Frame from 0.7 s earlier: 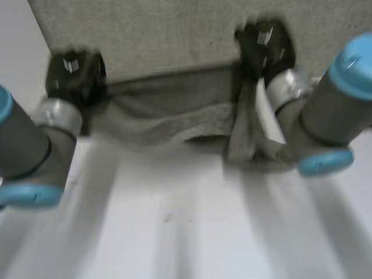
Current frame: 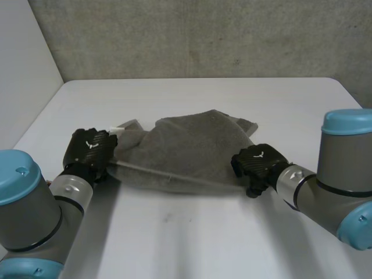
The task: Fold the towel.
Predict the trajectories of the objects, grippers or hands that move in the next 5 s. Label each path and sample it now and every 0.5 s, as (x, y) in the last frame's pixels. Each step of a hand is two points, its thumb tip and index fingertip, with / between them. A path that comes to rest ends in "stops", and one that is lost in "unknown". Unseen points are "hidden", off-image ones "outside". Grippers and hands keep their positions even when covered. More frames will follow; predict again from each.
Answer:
gray towel: (184, 152) (184, 145) (184, 139) (191, 126) (184, 121) (171, 73) (179, 114) (186, 155) (192, 175) (192, 167) (196, 168)
left robot hand: (106, 171)/(113, 155) (99, 156)/(106, 139) (93, 141)/(100, 124) (66, 100)/(75, 85) (91, 100)/(99, 87) (80, 73)/(89, 57) (76, 108)/(87, 93) (72, 143)/(85, 129) (78, 159)/(94, 135) (96, 148)/(112, 105) (93, 154)/(105, 102)
right robot hand: (249, 194)/(239, 176) (276, 163)/(267, 148) (303, 132)/(294, 120) (326, 83)/(318, 69) (298, 93)/(286, 77) (310, 70)/(300, 51) (315, 109)/(301, 90) (319, 147)/(301, 130) (316, 160)/(296, 138) (304, 154)/(286, 119) (312, 203)/(296, 167)

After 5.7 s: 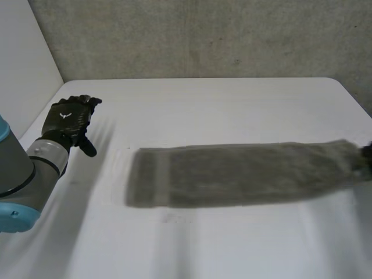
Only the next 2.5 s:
gray towel: (241, 173) (246, 171) (216, 178) (206, 178) (196, 178) (190, 177)
left robot hand: (94, 154)/(101, 101) (91, 151)/(98, 96) (94, 154)/(101, 99) (107, 154)/(115, 97) (119, 155)/(129, 95) (127, 155)/(138, 94)
right robot hand: (368, 174)/(362, 155) (267, 131)/(246, 107) (177, 207)/(148, 174) (174, 213)/(147, 184) (171, 219)/(146, 194) (169, 222)/(145, 200)

